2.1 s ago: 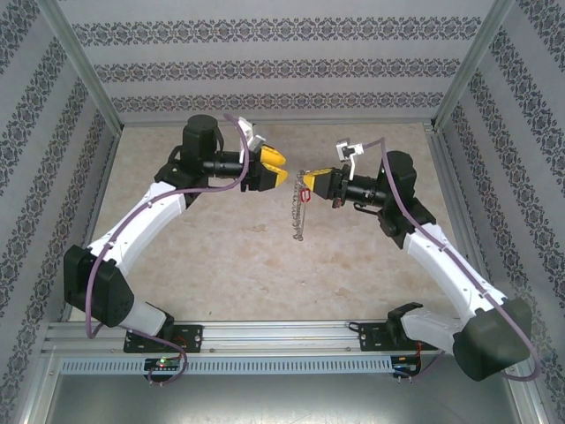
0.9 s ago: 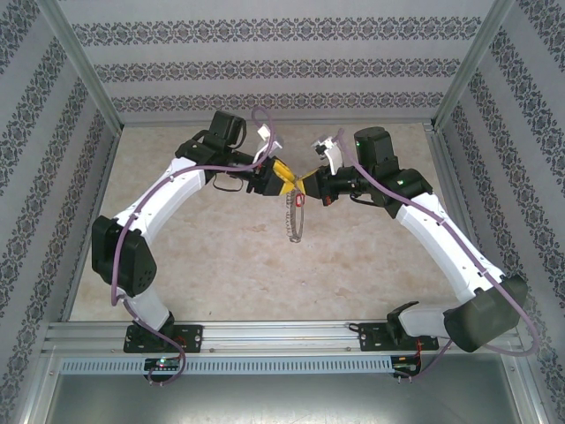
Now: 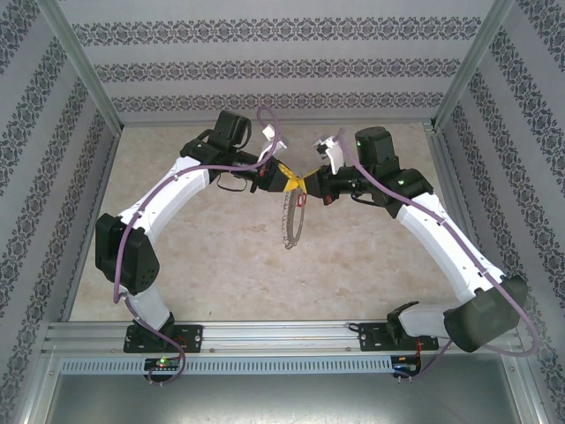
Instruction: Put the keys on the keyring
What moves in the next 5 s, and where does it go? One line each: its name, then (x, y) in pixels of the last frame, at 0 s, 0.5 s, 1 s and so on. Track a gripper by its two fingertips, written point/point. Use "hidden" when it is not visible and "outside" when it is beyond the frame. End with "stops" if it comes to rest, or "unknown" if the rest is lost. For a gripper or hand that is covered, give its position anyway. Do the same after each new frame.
large metal keyring with small rings: (294, 214) (297, 204) (300, 193) (301, 192) (302, 197) (302, 198) (291, 197) (292, 197) (306, 204) (302, 203) (301, 203)
key with red tag: (301, 200) (303, 194) (306, 186) (304, 187) (306, 188) (306, 188) (295, 194) (293, 195) (301, 193) stops
robot's left gripper: (298, 185)/(298, 185) (301, 185)/(301, 185) (301, 171)/(301, 171) stops
robot's right gripper: (299, 183)/(299, 183) (307, 176)/(315, 170) (309, 203)/(311, 202) (303, 209)/(307, 206) (322, 198)/(331, 192) (308, 192)/(316, 183) (296, 194)/(296, 193) (289, 199)/(293, 192) (312, 189)/(317, 182) (306, 185)/(309, 180) (308, 182)/(311, 177)

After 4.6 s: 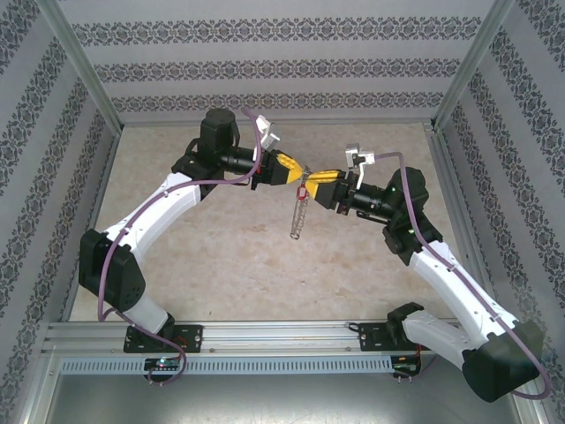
large metal keyring with small rings: (301, 203) (301, 202) (301, 202) (301, 200) (299, 197) (299, 198) (304, 201) (303, 202) (304, 207) (303, 212) (305, 215)
key with red tag: (302, 193) (302, 191) (302, 189) (301, 187) (300, 185) (301, 187) (305, 188) (305, 191) (305, 198) (305, 207) (305, 208)
robot's left gripper: (302, 173)/(301, 174) (301, 173)/(301, 174) (302, 173)/(302, 173) (301, 172)/(301, 172) (300, 169)/(300, 169) (302, 170)/(302, 170) (301, 169)/(301, 170) (301, 170)/(301, 170) (293, 154)/(294, 162) (289, 165)/(290, 175) (293, 188)/(293, 195)
robot's right gripper: (306, 184)/(309, 179) (309, 181)/(312, 177) (307, 179)/(309, 175) (304, 175)/(306, 172) (305, 173)/(305, 173) (305, 175)/(307, 172) (306, 174)/(306, 174) (307, 174)/(307, 174) (309, 184)/(309, 184) (307, 194)/(307, 194) (307, 193)/(308, 192)

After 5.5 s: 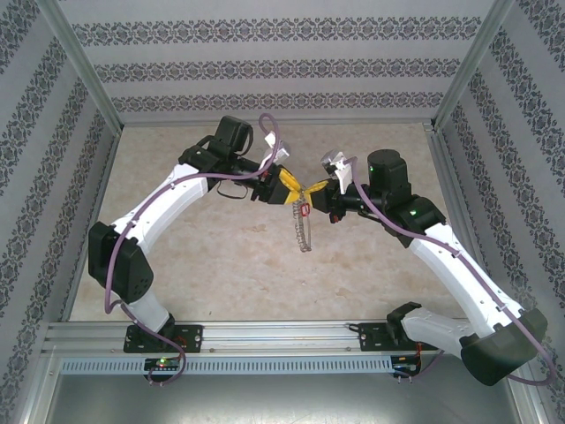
large metal keyring with small rings: (302, 218) (301, 215) (302, 213) (304, 211) (305, 209) (300, 210) (296, 210) (298, 205) (300, 200) (302, 201) (304, 208)
robot's left gripper: (300, 190)/(299, 198) (303, 195)/(303, 196) (304, 195)/(304, 195) (303, 191)/(303, 191) (305, 189)/(305, 190) (306, 188)/(306, 188) stops
robot's right gripper: (305, 194)/(305, 194) (306, 193)/(306, 192) (306, 192)/(307, 192) (303, 190)/(310, 182) (320, 204)/(330, 196) (312, 210)/(320, 200) (302, 207)/(303, 206) (291, 205)/(291, 205) (298, 210)/(303, 203) (315, 193)/(319, 188) (312, 187)/(315, 183)

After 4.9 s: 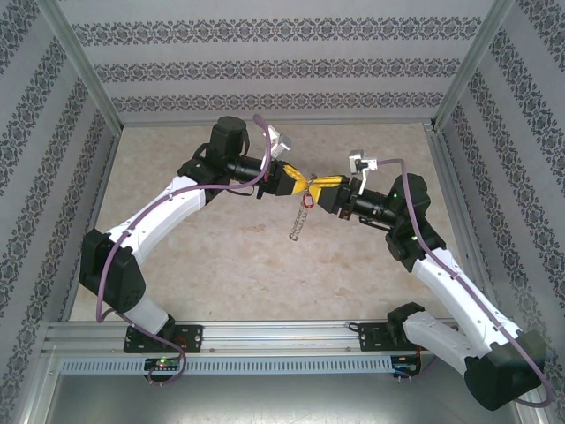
large metal keyring with small rings: (304, 208) (303, 208) (299, 208) (299, 207) (308, 218) (304, 212) (304, 214) (304, 215) (304, 216) (304, 216) (306, 212)
robot's left gripper: (306, 185)/(306, 185) (306, 185)/(306, 185) (306, 185)/(306, 185) (305, 178)/(305, 183) (292, 164)/(292, 175) (298, 188)/(297, 195) (305, 189)/(304, 195) (308, 194)/(308, 197) stops
robot's right gripper: (310, 188)/(313, 183) (311, 187)/(314, 183) (307, 187)/(309, 185) (308, 185)/(309, 185) (312, 198)/(313, 198) (310, 192)/(310, 192) (310, 194)/(310, 193) (310, 195)/(310, 194) (310, 195)/(310, 194) (310, 195)/(310, 194) (323, 199)/(328, 192)

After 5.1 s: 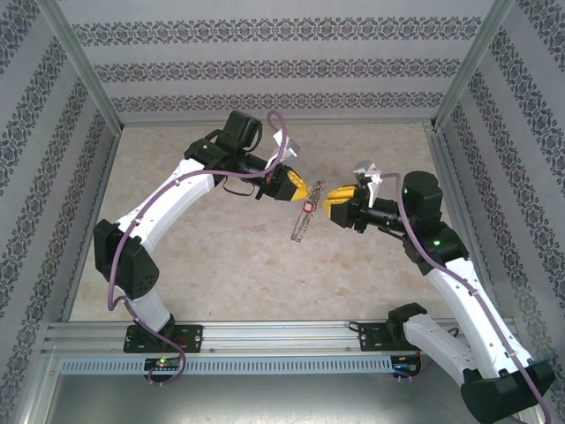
large metal keyring with small rings: (307, 211) (308, 212) (300, 208) (294, 205) (294, 201) (295, 199) (299, 197) (304, 195) (309, 192) stops
key with red tag: (309, 206) (309, 205) (305, 201) (302, 198) (303, 195) (303, 194) (306, 190) (309, 187) (313, 183) stops
robot's left gripper: (307, 194)/(307, 195) (308, 192)/(308, 192) (309, 188)/(309, 188) (308, 185)/(308, 185) (309, 180)/(309, 180) (310, 180)/(310, 180) (311, 177)/(311, 177) (311, 175)/(311, 175) (312, 166)/(312, 166) stops
robot's right gripper: (323, 204)/(328, 196) (312, 215)/(317, 205) (302, 209)/(303, 209) (294, 201)/(294, 200) (305, 200)/(305, 199) (299, 199)/(299, 199) (304, 197)/(304, 196) (325, 185)/(328, 182) (320, 167)/(323, 166) (317, 162)/(319, 161) (314, 163)/(315, 163)

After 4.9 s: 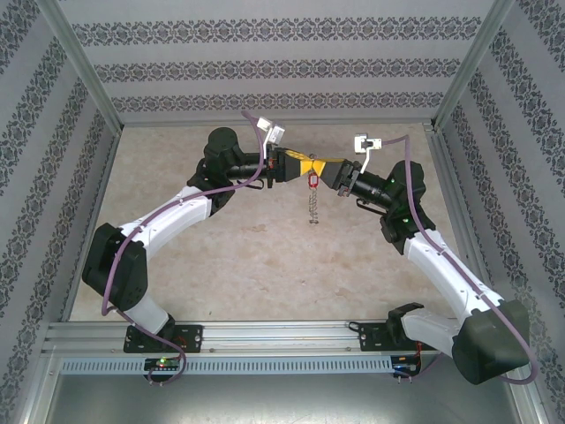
large metal keyring with small rings: (313, 189) (303, 192) (302, 201) (302, 208) (299, 212) (303, 213) (304, 213) (302, 211) (303, 210) (300, 202) (317, 210)
key with red tag: (313, 180) (310, 184) (306, 193) (304, 199) (302, 201) (304, 202) (306, 202) (304, 200) (303, 201) (300, 200) (305, 201)
robot's left gripper: (312, 164)/(312, 164) (304, 158)/(307, 163) (294, 160)/(295, 165) (298, 177)/(299, 183) (304, 184)/(304, 189) (305, 185)/(305, 185) stops
robot's right gripper: (314, 164)/(316, 163) (315, 168)/(315, 168) (308, 182)/(308, 182) (307, 184)/(307, 184) (307, 184)/(307, 184) (307, 184)/(307, 183) (322, 185)/(326, 179) (311, 209)/(315, 201) (306, 207)/(312, 198) (302, 198)/(305, 193) (310, 200)/(311, 199)

